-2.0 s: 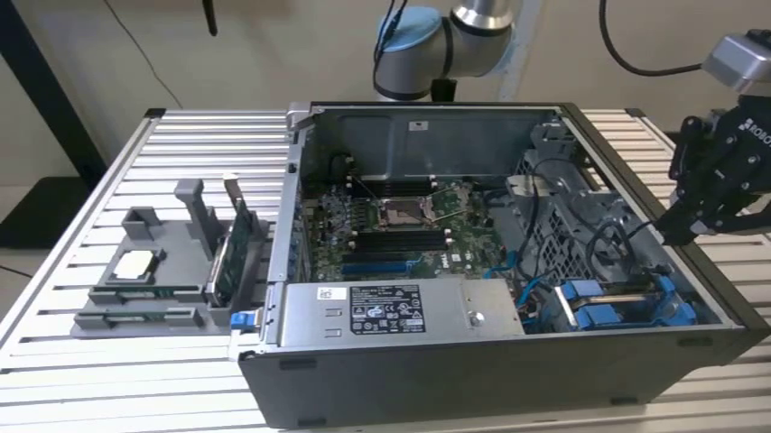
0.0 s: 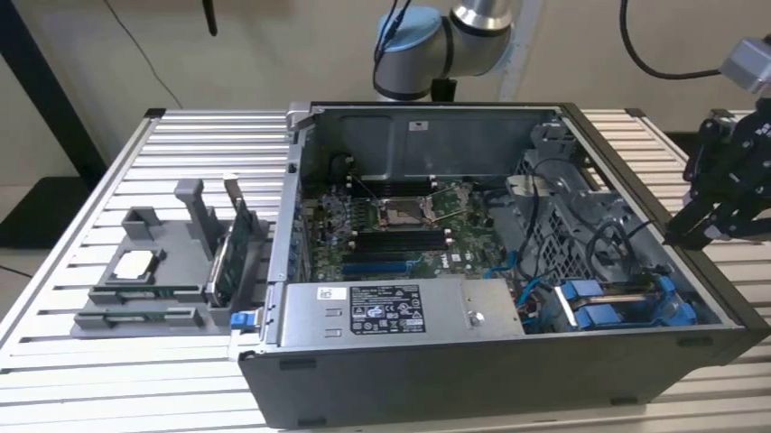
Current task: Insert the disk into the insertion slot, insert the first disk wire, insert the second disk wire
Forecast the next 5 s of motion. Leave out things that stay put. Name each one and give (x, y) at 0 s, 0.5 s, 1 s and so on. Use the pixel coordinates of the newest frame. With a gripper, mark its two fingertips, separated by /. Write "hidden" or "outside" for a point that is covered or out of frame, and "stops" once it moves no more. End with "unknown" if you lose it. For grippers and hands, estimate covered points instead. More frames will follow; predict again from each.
gripper: (677, 230)/(688, 246) (677, 233)/(683, 242) (676, 232)/(681, 240) (675, 232)/(680, 241) (673, 232)/(678, 241) (672, 231)/(676, 240) (673, 232)/(676, 238) (673, 233)/(675, 237) (673, 233)/(675, 237) (676, 229)/(679, 233) (677, 225)/(679, 230)

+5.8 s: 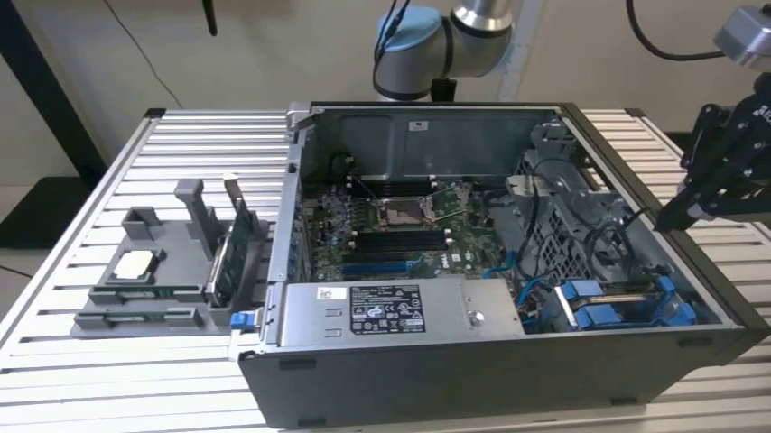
black disk cable: (630, 221) (623, 218) (614, 216) (605, 215) (598, 215) (595, 216) stops
gripper: (669, 220)/(672, 225) (662, 216)/(665, 220) (654, 212)/(656, 217) (642, 211)/(644, 216) (630, 212)/(632, 217) (625, 212)/(626, 217) (624, 212)/(626, 217) (624, 214)/(625, 218) stops

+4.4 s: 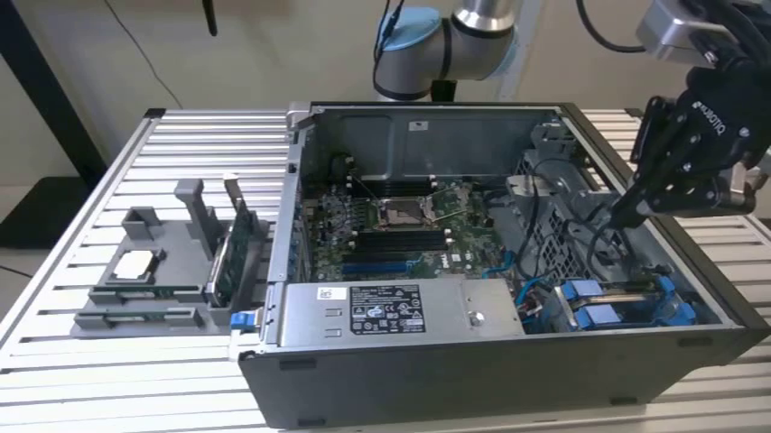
black disk cable: (593, 218) (592, 219) (591, 221) (591, 222) (590, 224) (590, 225) (590, 227) (591, 229) (592, 231) stops
gripper: (622, 216)/(624, 221) (621, 219)/(623, 223) (620, 221)/(621, 226) (618, 224)/(620, 229) (617, 227)/(619, 232) (617, 229)/(618, 234) (615, 233)/(617, 238) (615, 236)/(616, 241) (615, 240)/(617, 245) (617, 245)/(618, 250) (618, 249)/(620, 254)

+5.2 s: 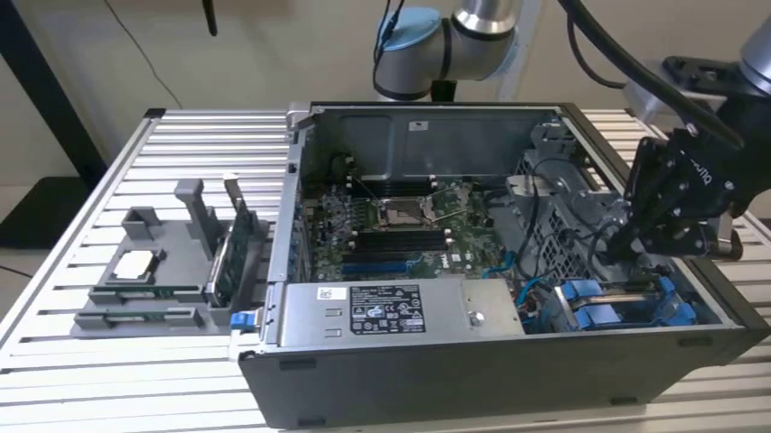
gripper: (619, 250)/(620, 255) (619, 251)/(620, 256) (619, 251)/(620, 256) (619, 251)/(620, 256) (619, 251)/(621, 256) (619, 252)/(621, 257) (622, 256)/(624, 261) (625, 261)/(627, 266) (628, 266)/(630, 271) stops

